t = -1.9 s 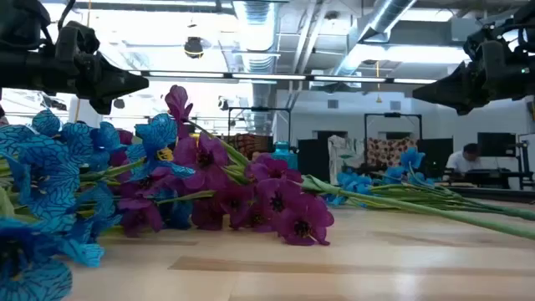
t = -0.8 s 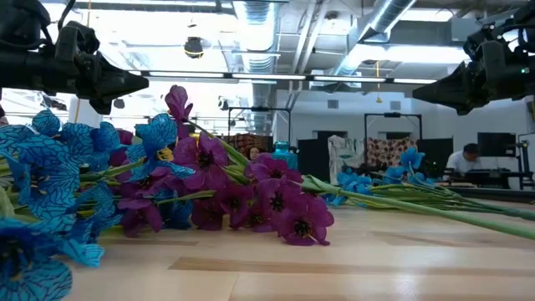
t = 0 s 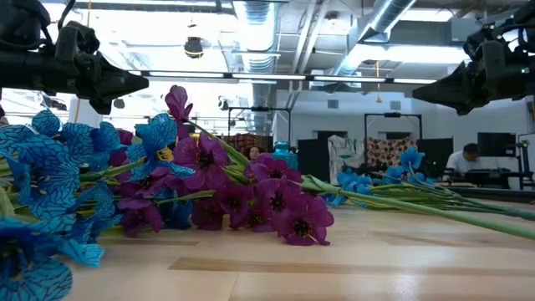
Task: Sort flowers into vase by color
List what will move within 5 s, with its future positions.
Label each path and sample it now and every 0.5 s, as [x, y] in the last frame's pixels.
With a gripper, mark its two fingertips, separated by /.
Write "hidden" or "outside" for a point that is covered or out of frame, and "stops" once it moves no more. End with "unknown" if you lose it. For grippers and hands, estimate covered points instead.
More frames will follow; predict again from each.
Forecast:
bunch of small blue flowers: [403, 189] [403, 189] [403, 189] [403, 189] [403, 189] [403, 189] [403, 189] [403, 189] [403, 190] [399, 189] [395, 166]
robot's right gripper: [413, 97]/[413, 98] [412, 95]/[412, 96] [412, 89]/[412, 103] [417, 42]/[414, 67] [402, 44]/[406, 69] [387, 70]/[407, 91] [410, 140]/[437, 145] [420, 189]/[445, 184] [428, 217]/[447, 209] [433, 217]/[444, 212] [441, 190]/[442, 189]

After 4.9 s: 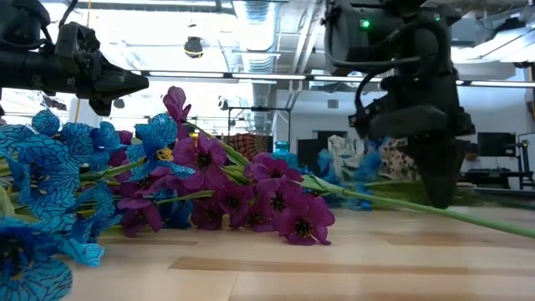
bunch of small blue flowers: [396, 180] [391, 112] [391, 45] [448, 22] [496, 4] [512, 7] [527, 9] [524, 12] [517, 15] [513, 20] [511, 30]
robot's right gripper: [442, 204]/[442, 204] [429, 138]/[431, 138] [408, 64]/[409, 66] [435, 12]/[436, 14] outside outside outside outside outside [521, 49]/[519, 51] [529, 73]/[525, 76]

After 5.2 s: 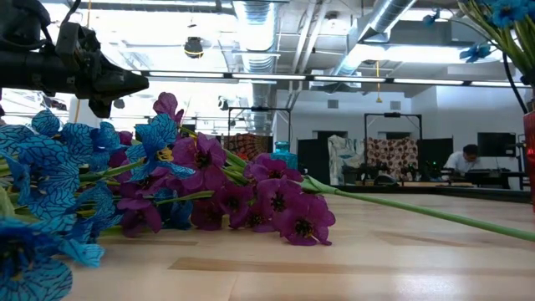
robot's right gripper: [529, 73]/[525, 76] outside outside outside outside outside outside outside [367, 3]/[371, 16] [364, 53]/[367, 64] [366, 97]/[369, 108]

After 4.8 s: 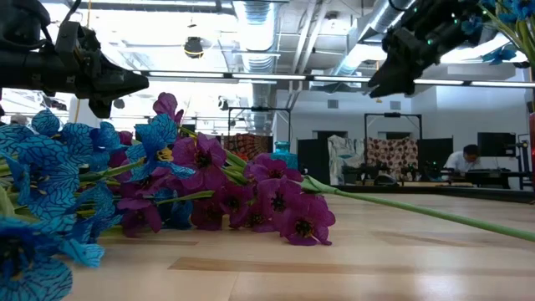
robot's left gripper: [148, 86]/[148, 84] [148, 70]/[148, 68] [146, 56]/[146, 53] [151, 63]/[148, 51] [146, 66]/[134, 51] [112, 80]/[84, 62] [34, 136]/outside [2, 171]/outside outside [23, 133]/outside [17, 197]/outside
robot's right gripper: [366, 86]/[369, 97] [373, 114]/[376, 125] [374, 116]/[377, 127] stops

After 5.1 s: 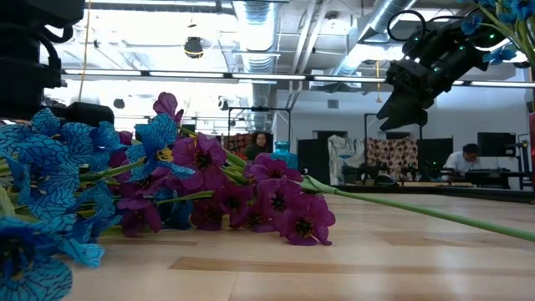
black tulip: hidden hidden hidden hidden [152, 34] [186, 29] [212, 27] [208, 34] [208, 37] [206, 43] [200, 57]
robot's left gripper: [15, 198]/outside outside outside [4, 138]/[4, 138] [160, 41]/[160, 41] [205, 31]/[205, 31] [216, 32]/[216, 32] [210, 50]/[210, 50] [210, 57]/[210, 57] [208, 68]/[208, 68] [202, 84]/[204, 83]

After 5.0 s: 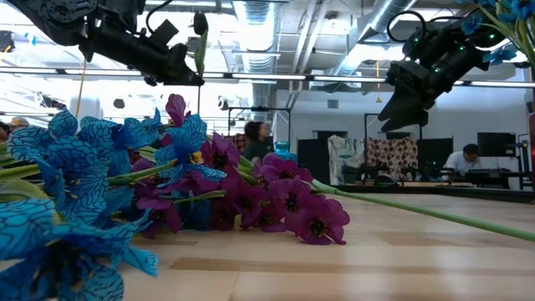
black tulip: [200, 57] [189, 80] [183, 80] stops
robot's left gripper: [202, 84]/[204, 83] [189, 103]/[195, 103] [169, 105]/[174, 103] [127, 109]/[128, 103] [101, 107]/[101, 96] [69, 147]/[63, 135] [62, 177]/[49, 174] [59, 207]/[45, 213] [58, 200]/[57, 200] [74, 167]/[74, 167] [144, 96]/[144, 95]
robot's right gripper: [377, 119]/[381, 131] [377, 119]/[381, 131] [378, 120]/[382, 131] [378, 121]/[382, 132] [378, 121]/[382, 132] [378, 121]/[382, 132] [378, 121]/[382, 132] [378, 121]/[382, 132] [377, 118]/[381, 130] [369, 84]/[373, 96] [377, 49]/[379, 61]

